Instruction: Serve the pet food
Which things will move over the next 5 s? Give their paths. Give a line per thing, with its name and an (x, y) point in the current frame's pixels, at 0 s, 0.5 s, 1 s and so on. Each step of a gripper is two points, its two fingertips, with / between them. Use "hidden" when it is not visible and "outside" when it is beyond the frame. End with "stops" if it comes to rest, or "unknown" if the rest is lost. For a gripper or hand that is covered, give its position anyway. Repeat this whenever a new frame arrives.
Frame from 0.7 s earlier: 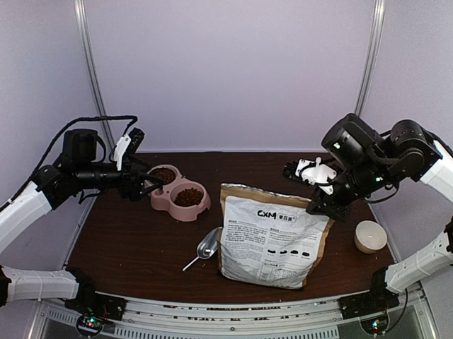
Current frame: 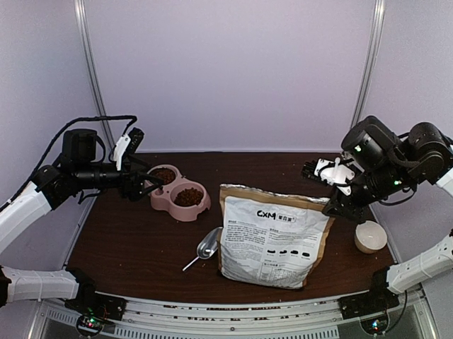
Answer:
left gripper: (163, 181)/(161, 185) (163, 181)/(161, 185) (163, 181)/(161, 185) (163, 181)/(161, 185) (163, 181)/(161, 185) (163, 181)/(161, 185) (163, 181)/(161, 185) (163, 179)/(161, 183) (156, 168)/(153, 174) (110, 168)/(109, 177) (102, 190)/(106, 206)
right gripper: (323, 213)/(326, 209) (312, 216)/(314, 211) (290, 210)/(293, 206) (268, 203)/(272, 199) (259, 200)/(263, 196) (256, 198)/(259, 194) (266, 200)/(270, 196) (273, 197)/(276, 193) (285, 160)/(287, 157) (338, 174)/(341, 167) (347, 202)/(349, 186)

